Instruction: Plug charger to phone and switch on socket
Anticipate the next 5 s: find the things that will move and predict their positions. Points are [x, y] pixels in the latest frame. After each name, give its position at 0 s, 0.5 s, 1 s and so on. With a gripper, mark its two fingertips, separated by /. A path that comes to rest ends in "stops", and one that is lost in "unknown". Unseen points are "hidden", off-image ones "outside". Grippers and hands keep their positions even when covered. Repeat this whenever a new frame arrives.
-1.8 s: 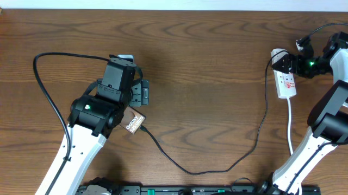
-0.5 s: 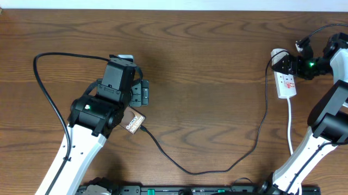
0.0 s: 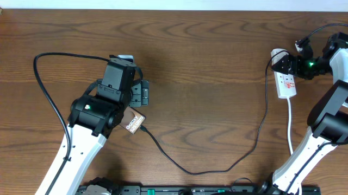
robot's left gripper: [114, 85]/[143, 86] [114, 85]/[143, 86] [114, 85]/[143, 86] [114, 85]/[143, 86] [114, 85]/[143, 86] [114, 85]/[143, 86] [114, 85]/[143, 86] [114, 85]/[143, 86] [113, 88]/[141, 88] [101, 97]/[130, 96] [102, 111]/[129, 109]
robot's right gripper: [273, 68]/[289, 72] [272, 68]/[289, 71] [271, 67]/[289, 70] [273, 73]/[290, 80] [291, 69]/[311, 78] [301, 63]/[332, 71] stops

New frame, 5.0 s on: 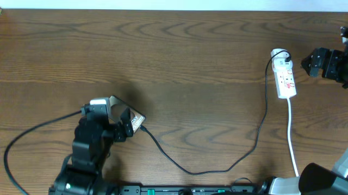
robot's left gripper: [102, 111]/[129, 109] [107, 110]/[132, 112] [113, 106]/[137, 113] [111, 110]/[135, 115] [106, 108]/[132, 115] [105, 108]/[132, 115] [97, 110]/[124, 112] stops

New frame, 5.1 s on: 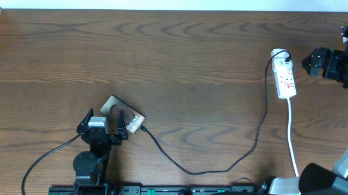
robot's right gripper: [303, 63]/[335, 70] [288, 56]/[321, 56] [251, 78]/[280, 70] [235, 100]/[265, 87] [236, 112]/[267, 100] [246, 109]/[277, 104] [251, 110]/[280, 111] stops

